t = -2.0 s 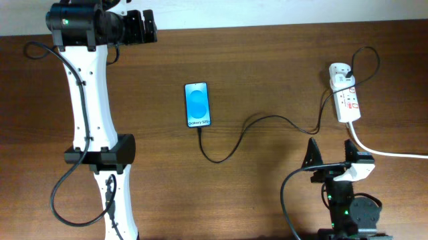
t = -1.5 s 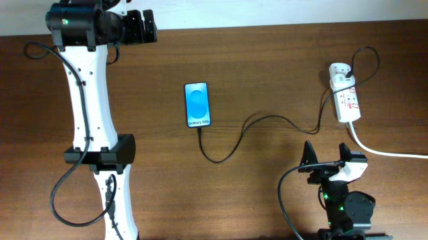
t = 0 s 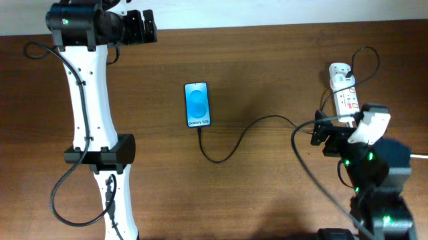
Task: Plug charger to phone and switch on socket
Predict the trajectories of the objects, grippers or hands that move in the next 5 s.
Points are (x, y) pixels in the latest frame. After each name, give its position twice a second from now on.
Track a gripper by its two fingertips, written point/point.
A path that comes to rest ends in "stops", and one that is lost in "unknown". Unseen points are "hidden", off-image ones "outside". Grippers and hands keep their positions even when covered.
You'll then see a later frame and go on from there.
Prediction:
robot's right gripper: (319, 113)/(356, 116) (313, 77)/(349, 83) (377, 88)/(403, 107) (359, 85)/(383, 102) (355, 90)/(379, 106) (353, 89)/(376, 106) (348, 91)/(371, 108) (358, 91)/(379, 109) (353, 88)/(375, 104) (350, 90)/(372, 106) (374, 97)/(398, 117)

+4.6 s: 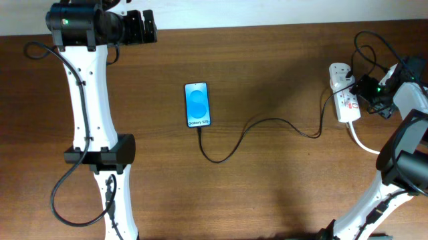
robot's left gripper: (121, 36)/(156, 31) (121, 36)/(156, 31) (121, 36)/(156, 31) (121, 36)/(156, 30) (121, 36)/(156, 31) (121, 36)/(156, 31) (112, 69)/(148, 67) (111, 125)/(151, 132) (112, 142)/(151, 147) (118, 150)/(154, 155) (118, 150)/(154, 155)
robot's right gripper: (350, 89)/(373, 106) (387, 86)/(414, 108) (346, 136)/(393, 136) (317, 133)/(358, 128) (300, 146)/(335, 141) stops

